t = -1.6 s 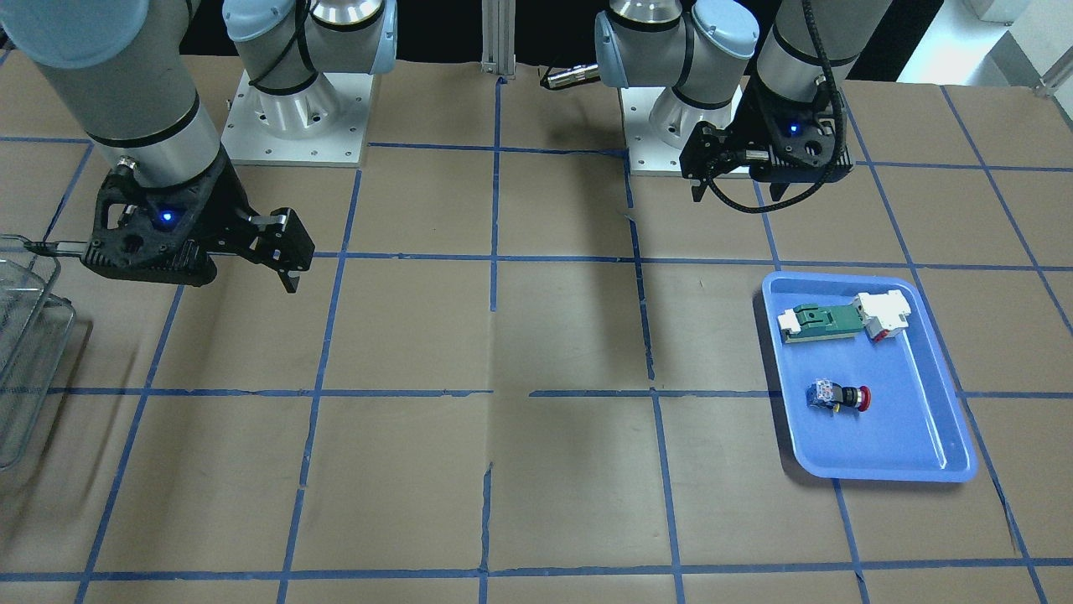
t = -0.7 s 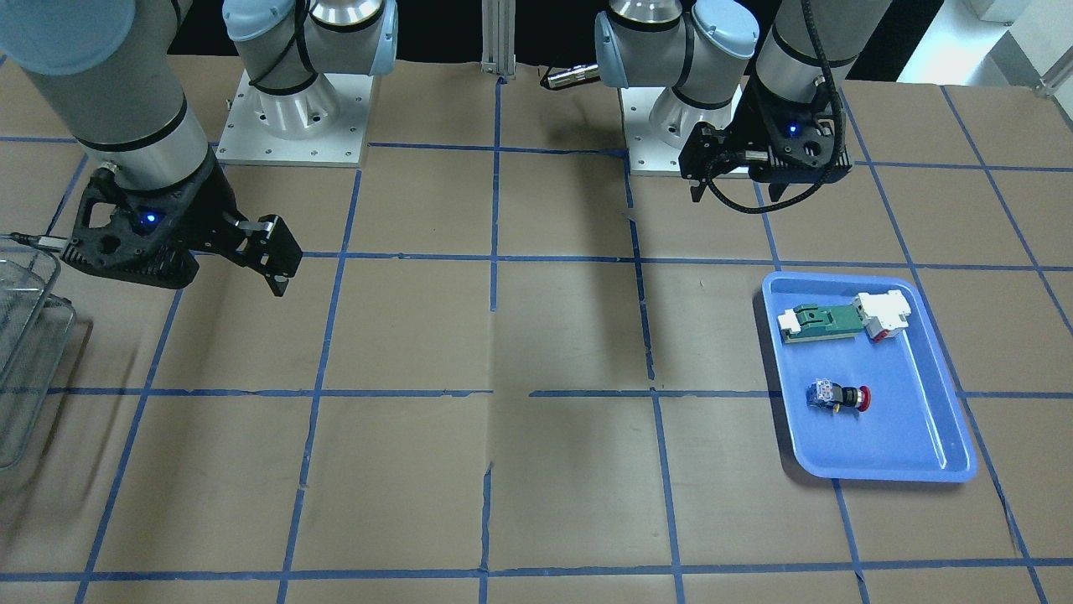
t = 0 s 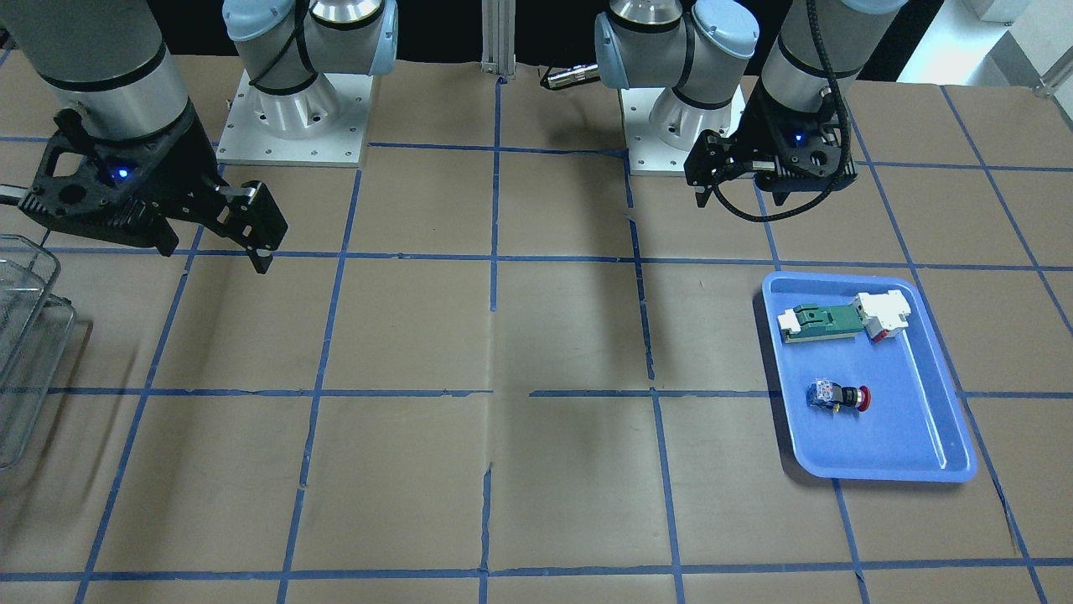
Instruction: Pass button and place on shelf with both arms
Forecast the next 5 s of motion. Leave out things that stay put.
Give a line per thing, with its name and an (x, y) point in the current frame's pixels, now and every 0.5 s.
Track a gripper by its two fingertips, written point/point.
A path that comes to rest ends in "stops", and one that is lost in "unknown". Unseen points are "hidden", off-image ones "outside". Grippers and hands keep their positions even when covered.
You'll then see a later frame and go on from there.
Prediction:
robot's left gripper: (772, 202)/(702, 203) (791, 210)/(722, 215) (806, 216)/(738, 224) (903, 232)/(851, 257) (952, 272)/(929, 315) (949, 328)/(952, 378) (908, 361)/(922, 415) (874, 370)/(889, 425) (862, 370)/(876, 424) (853, 370)/(865, 422) (846, 371)/(855, 416)
robot's right gripper: (263, 266)/(176, 251) (289, 238)/(199, 239) (293, 233)/(204, 236) (279, 230)/(187, 231) (267, 225)/(173, 223) stops

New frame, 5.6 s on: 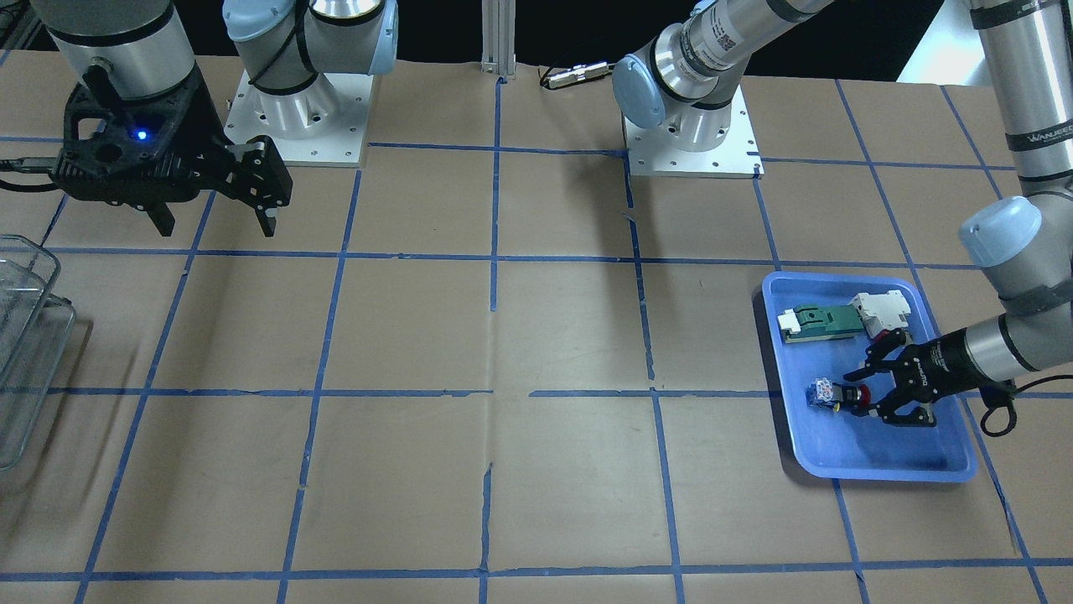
red-capped push button: (838, 394) (843, 390) (847, 385) (852, 381) (729, 352) (603, 322) (477, 292) (430, 271) (387, 251) (351, 234) (347, 231)
robot's left gripper: (844, 380)/(852, 412) (844, 382)/(850, 411) (843, 376)/(848, 400) (855, 371)/(861, 397) (782, 375)/(791, 404) (623, 332)/(629, 363) (498, 283)/(501, 315) (427, 255)/(429, 286) (392, 233)/(393, 264) (375, 223)/(377, 254) (373, 220)/(374, 251)
robot's right gripper: (268, 230)/(175, 230) (266, 234)/(171, 233) (274, 225)/(181, 227) (299, 216)/(212, 219) (291, 210)/(203, 211) (294, 213)/(207, 217) (298, 205)/(215, 237) (300, 191)/(243, 250) (304, 190)/(279, 258) (318, 193)/(308, 260) (322, 185)/(314, 250)

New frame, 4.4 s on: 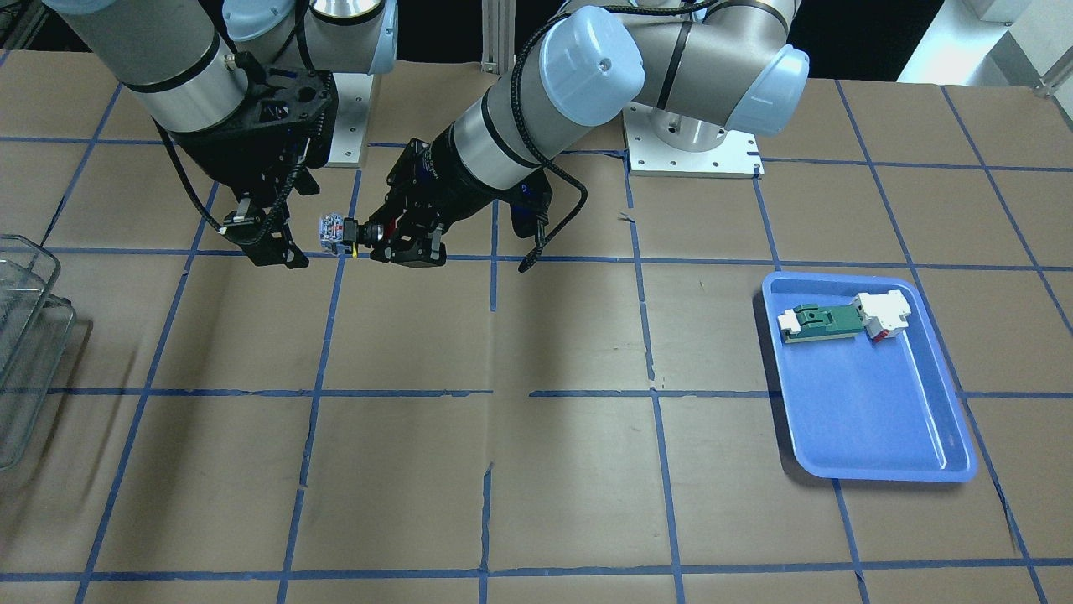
red-capped push button: (352, 235) (348, 232) (346, 229) (346, 226) (347, 223) (347, 223) (327, 231) (301, 240) (137, 258) hidden hidden
robot's left gripper: (377, 224)/(378, 255) (373, 221)/(374, 251) (371, 220)/(372, 251) (371, 217)/(372, 248) (370, 216)/(372, 247) (370, 214)/(371, 245) (372, 197)/(375, 248) (419, 224)/(422, 283) (601, 302)/(601, 358) (784, 272)/(754, 322) (834, 231)/(780, 264)
robot's right gripper: (313, 194)/(301, 261) (321, 186)/(314, 251) (327, 186)/(317, 251) (342, 188)/(333, 252) (339, 213)/(333, 247) (337, 217)/(332, 246) (337, 217)/(332, 246) (300, 227)/(293, 256) (139, 247)/(122, 276) outside outside

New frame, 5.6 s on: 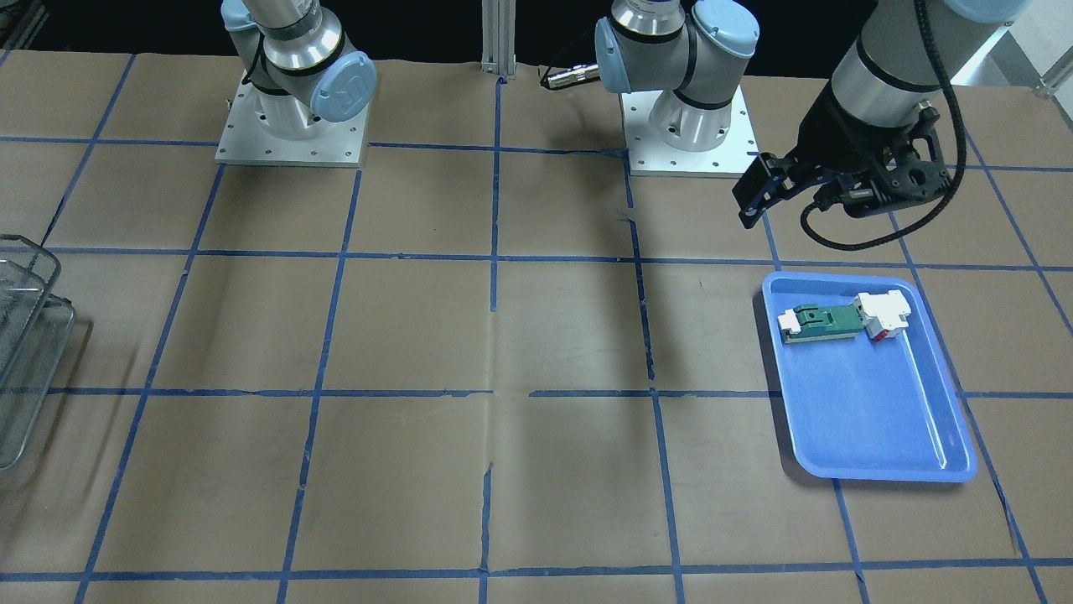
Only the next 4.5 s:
robot's left gripper: (814, 207)/(746, 222) (788, 193)/(714, 194) (786, 186)/(712, 182) (786, 190)/(712, 186) (786, 191)/(712, 188) (787, 192)/(713, 189) (787, 193)/(713, 190) (787, 193)/(713, 190) (790, 189)/(715, 187) (791, 185)/(716, 184)
robot's right gripper: outside outside outside (54, 163)/outside (238, 139)/(167, 190) (313, 131)/(228, 158) (292, 120)/(201, 132) (259, 173)/(164, 169) (280, 192)/(188, 192) (283, 193)/(191, 194)

